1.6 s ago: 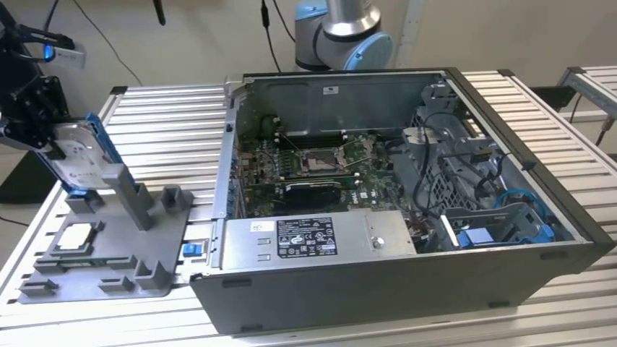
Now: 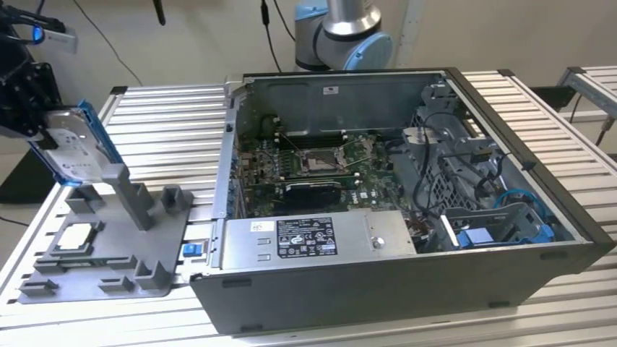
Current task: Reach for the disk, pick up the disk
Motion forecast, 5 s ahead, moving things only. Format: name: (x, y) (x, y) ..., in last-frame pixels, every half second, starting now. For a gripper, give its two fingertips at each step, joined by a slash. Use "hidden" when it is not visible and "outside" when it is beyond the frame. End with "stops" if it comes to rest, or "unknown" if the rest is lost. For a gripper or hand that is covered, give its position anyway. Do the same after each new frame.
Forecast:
hard disk in blue caddy: (73, 147) (70, 142) (66, 137) (63, 132) (58, 124) (54, 117) (49, 110) (44, 102) (38, 93) (32, 84) (26, 73)
gripper: (54, 147)/(54, 147) (50, 142)/(50, 142) (46, 137)/(46, 137) (41, 130)/(41, 130) (35, 123)/(35, 123) (30, 116)/(30, 116) (24, 108)/(24, 108) (18, 100)/(18, 100) (12, 92)/(12, 92) (5, 82)/(5, 82) outside

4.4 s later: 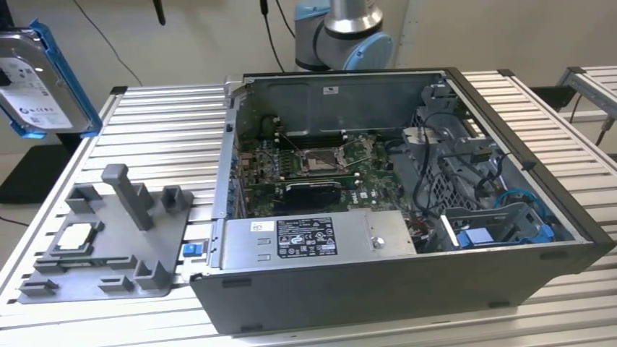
hard disk in blue caddy: (34, 86) (27, 76) (21, 66) (14, 56) (9, 46) (6, 41) (5, 40) (10, 39) (14, 39) (22, 38) (32, 38)
gripper: (6, 84)/(6, 84) outside outside outside outside outside outside outside outside outside outside

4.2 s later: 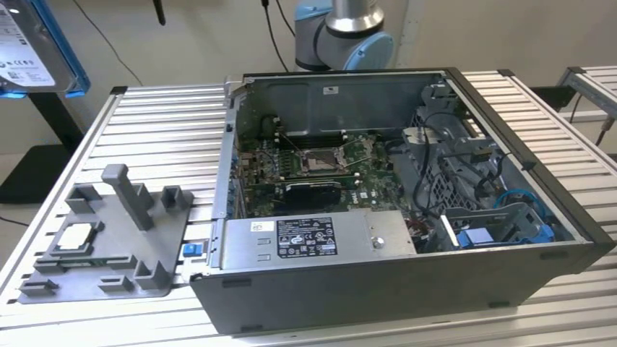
hard disk in blue caddy: (16, 39) (26, 38) (36, 37) (45, 37) (55, 37) (66, 37) (78, 37) (90, 36) (102, 36) (114, 36) (127, 35)
gripper: outside outside outside (10, 30)/(10, 30) (22, 30)/(22, 30) (36, 29)/(36, 29) (48, 29)/(48, 29) (62, 28)/(62, 28) (76, 27)/(76, 27) (89, 27)/(89, 27) (103, 26)/(103, 26)

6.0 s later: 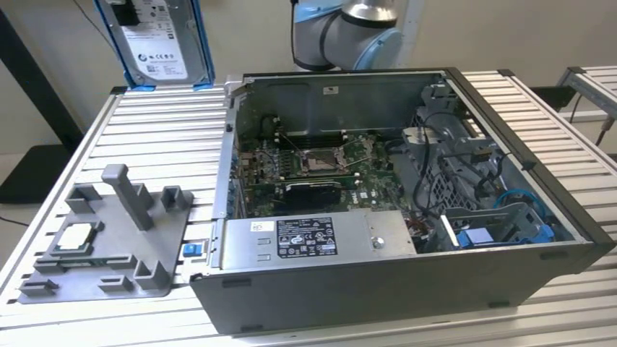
hard disk in blue caddy: (156, 35) (169, 34) (183, 34) (196, 33) (206, 33) (216, 33) (227, 32) (237, 32) (247, 31) (260, 31) (274, 31)
gripper: (131, 25)/(131, 25) (145, 25)/(145, 25) (160, 24)/(160, 24) (172, 24)/(172, 24) (184, 23)/(184, 23) (195, 23)/(195, 23) (207, 23)/(207, 23) (217, 22)/(217, 22) (228, 22)/(228, 22) (240, 21)/(240, 21) (255, 21)/(255, 21)

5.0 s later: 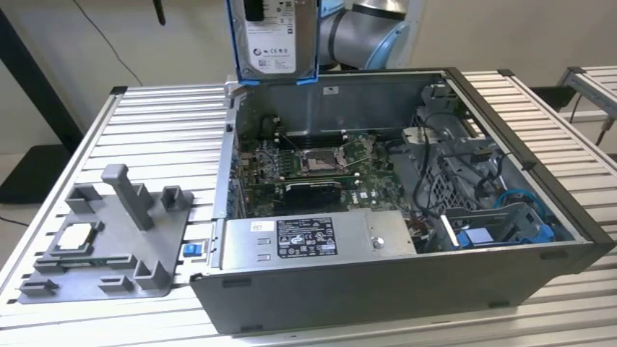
hard disk in blue caddy: (274, 31) (287, 30) (299, 30) (312, 29) (324, 29) (336, 28) (348, 28) (360, 27) (371, 27) (381, 27) (392, 26)
gripper: (255, 21)/(255, 21) (268, 20)/(268, 20) (282, 20)/(282, 20) (294, 20)/(294, 20) (307, 19)/(307, 19) (318, 19)/(318, 19) (330, 18)/(330, 18) (342, 18)/(342, 18) (353, 18)/(353, 18) (364, 17)/(364, 17) (374, 17)/(374, 17)

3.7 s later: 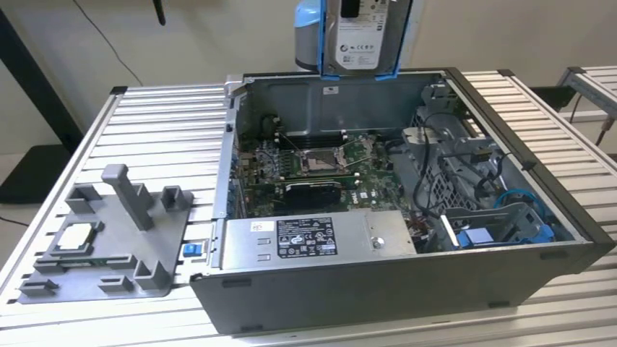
hard disk in blue caddy: (364, 27) (375, 27) (386, 27) (396, 26) (407, 26) (418, 26) (429, 25) (441, 25) (452, 24) (462, 24) (469, 24)
gripper: (346, 18)/(346, 18) (358, 17)/(358, 17) (368, 17)/(368, 17) (378, 17)/(378, 17) (390, 16)/(390, 16) (401, 16)/(401, 16) (413, 16)/(413, 16) (425, 15)/(425, 15) (436, 15)/(436, 15) (447, 15)/(447, 15) (455, 14)/(455, 14)

